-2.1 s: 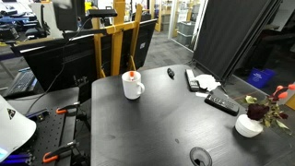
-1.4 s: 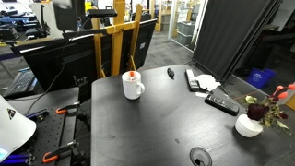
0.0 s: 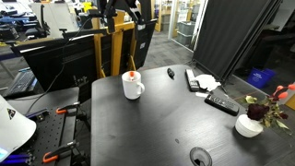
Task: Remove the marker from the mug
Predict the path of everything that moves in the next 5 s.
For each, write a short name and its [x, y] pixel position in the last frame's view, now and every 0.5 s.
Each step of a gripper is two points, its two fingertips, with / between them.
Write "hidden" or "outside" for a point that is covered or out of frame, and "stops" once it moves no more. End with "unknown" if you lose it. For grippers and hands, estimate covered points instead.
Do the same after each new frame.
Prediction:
gripper: [138, 38]/[114, 32] [150, 45]/[126, 45] [146, 49]/[125, 50] [145, 51]/[124, 52] [146, 49]/[125, 52] [145, 51]/[126, 55] [140, 59]/[124, 61] [136, 66]/[121, 66] [133, 70]/[119, 70] [131, 72]/[118, 72] [132, 72]/[120, 72]

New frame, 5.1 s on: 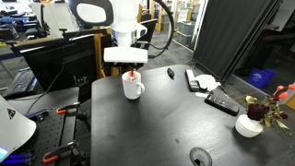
red and white marker: [132, 84] [132, 84] [132, 84] [131, 84] [132, 83] [132, 83] [133, 83] [134, 83] [136, 80] [136, 65] [136, 51]
gripper: [132, 73]/[121, 73] [135, 73]/[125, 74] [134, 74]/[126, 74] [134, 74]/[127, 75] [133, 75]/[129, 75] [135, 74]/[130, 75] [135, 74]/[131, 74] [135, 74]/[132, 75] [137, 71]/[133, 71] [135, 57]/[131, 58] [136, 39]/[131, 40]

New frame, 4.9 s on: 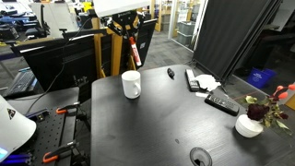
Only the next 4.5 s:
red and white marker: [136, 51] [144, 49] [160, 57] [163, 77] [165, 89] [168, 97] [170, 101] [168, 104] [164, 106] [161, 106]
gripper: [135, 41]/[131, 42] [143, 37]/[139, 39] [161, 46]/[156, 47] [167, 66]/[163, 66] [168, 81]/[164, 80] [172, 87]/[168, 87] [174, 90]/[171, 90] [174, 94]/[166, 93] [182, 89]/[164, 88] [185, 70]/[164, 70]

